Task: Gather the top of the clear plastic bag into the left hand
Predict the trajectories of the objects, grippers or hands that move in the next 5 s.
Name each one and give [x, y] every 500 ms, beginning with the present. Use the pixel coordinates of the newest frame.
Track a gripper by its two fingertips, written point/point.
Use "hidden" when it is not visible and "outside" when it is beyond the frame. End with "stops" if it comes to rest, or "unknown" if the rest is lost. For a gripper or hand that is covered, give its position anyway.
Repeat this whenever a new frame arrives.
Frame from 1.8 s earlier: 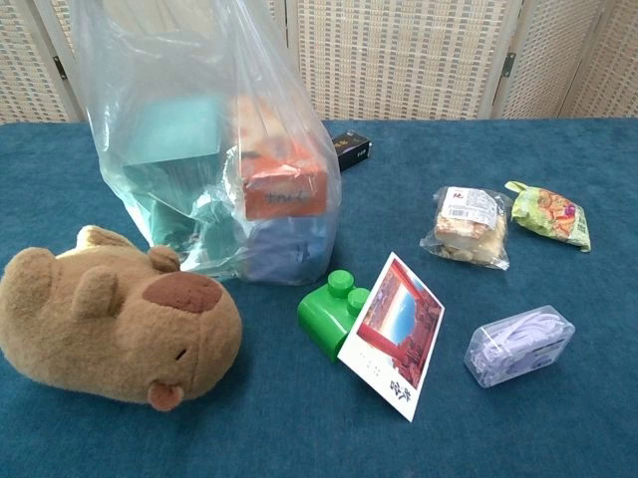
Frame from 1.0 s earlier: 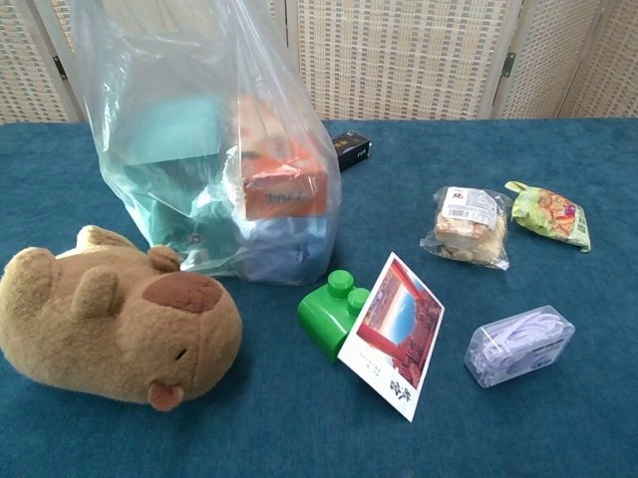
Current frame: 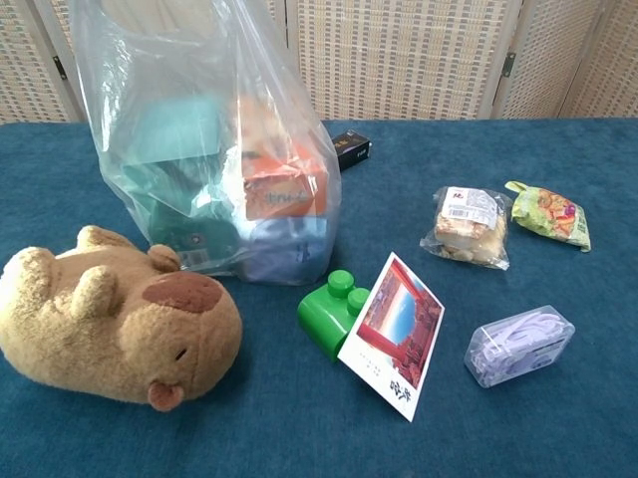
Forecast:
left gripper: outside [47, 14]/[41, 35] [96, 7]/[91, 30] [141, 7]/[138, 26] [166, 18]/[166, 21] [172, 4]/[171, 6] [139, 0]/[137, 1] [137, 0]/[136, 2] [138, 0]/[137, 3] [133, 0]/[132, 2] [126, 0]/[125, 1]

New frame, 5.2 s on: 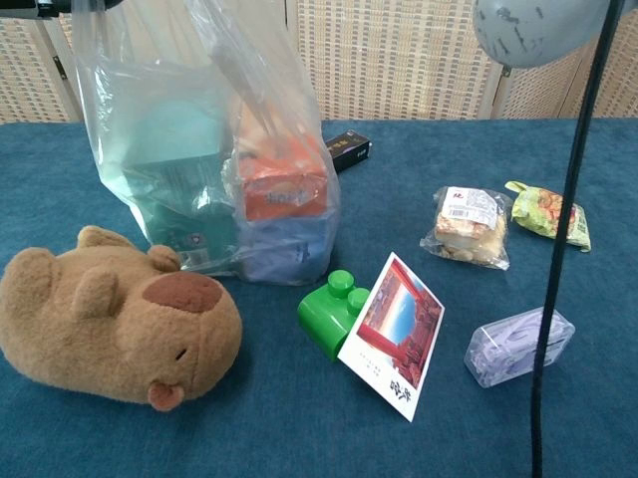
clear plastic bag: [206, 140] [208, 138] [206, 139] [205, 139] [200, 140] [195, 144] [191, 144] [186, 147] [187, 150] [190, 152] [194, 152]
teal box: [180, 180] [180, 180] [180, 180] [180, 180] [174, 181] [164, 183] [159, 183] [149, 182] stops
orange snack box: [277, 160] [277, 160] [277, 160] [275, 161] [263, 162] [246, 166] [240, 166] [222, 173] [218, 178] [221, 182] [226, 180]
blue tissue pack: [281, 221] [281, 221] [281, 221] [281, 221] [276, 222] [267, 225] [263, 226] [250, 232] [247, 237] stops

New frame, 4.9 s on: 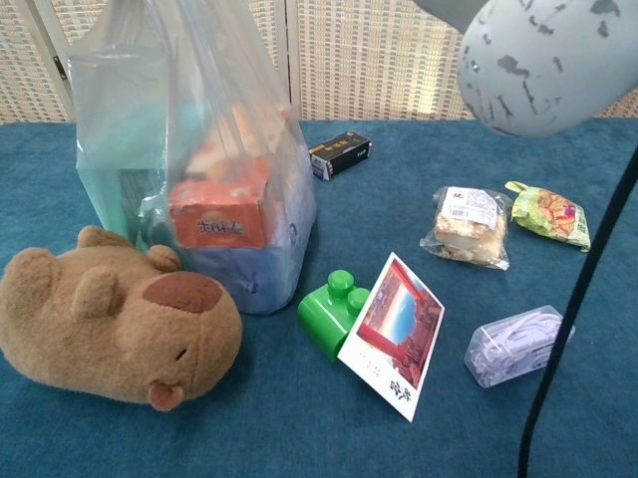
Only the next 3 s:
clear plastic bag: [193, 152] [195, 152] [202, 155] [197, 155] [143, 149] [116, 141] [127, 135]
teal box: [150, 183] [151, 183] [154, 184] [152, 184] [97, 184] [73, 176] [85, 164]
orange snack box: [225, 181] [228, 177] [237, 178] [238, 175] [193, 173] [170, 160] [176, 142]
blue tissue pack: [250, 240] [251, 238] [254, 239] [253, 236] [208, 231] [190, 219] [203, 205]

